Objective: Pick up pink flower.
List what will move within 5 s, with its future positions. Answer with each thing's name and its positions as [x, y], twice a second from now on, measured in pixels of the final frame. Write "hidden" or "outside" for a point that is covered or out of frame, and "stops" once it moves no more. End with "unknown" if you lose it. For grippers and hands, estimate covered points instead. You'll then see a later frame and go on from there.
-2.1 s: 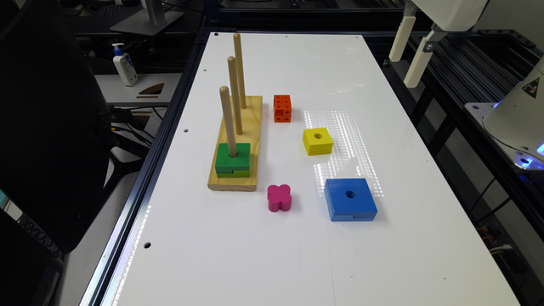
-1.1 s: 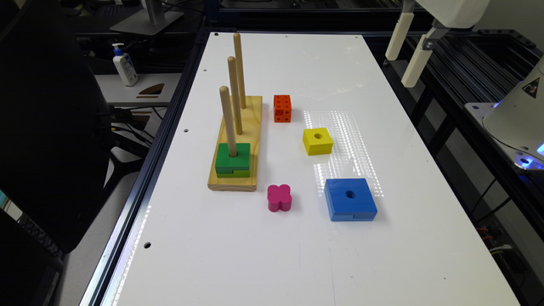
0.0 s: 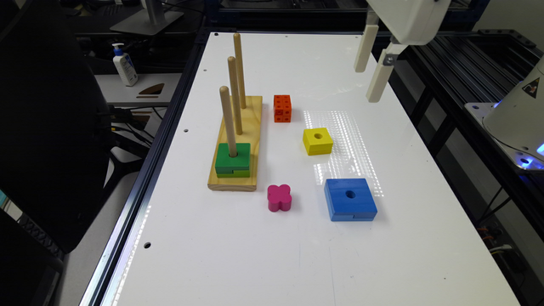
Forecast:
gripper: [368, 74] [359, 82] [347, 89] [325, 99] [307, 114] [306, 118] [306, 127] [305, 136] [302, 143] [299, 156] [297, 154]

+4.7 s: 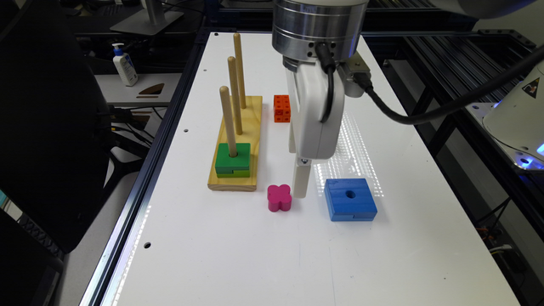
gripper: [298, 156] [296, 153] [293, 161] [292, 166] [286, 175] [283, 180] [283, 180] [280, 179] [279, 186] [275, 188] [275, 188]

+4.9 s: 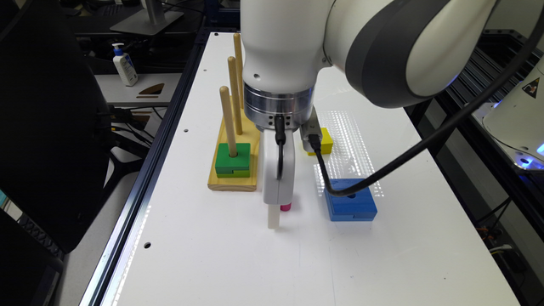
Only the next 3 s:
pink flower block: [279, 198] [280, 198] [280, 197] [280, 185] [281, 171] [282, 163] [283, 146]
gripper: [275, 188] [275, 188] [275, 188] [275, 178] [276, 163] [276, 155] [279, 136]

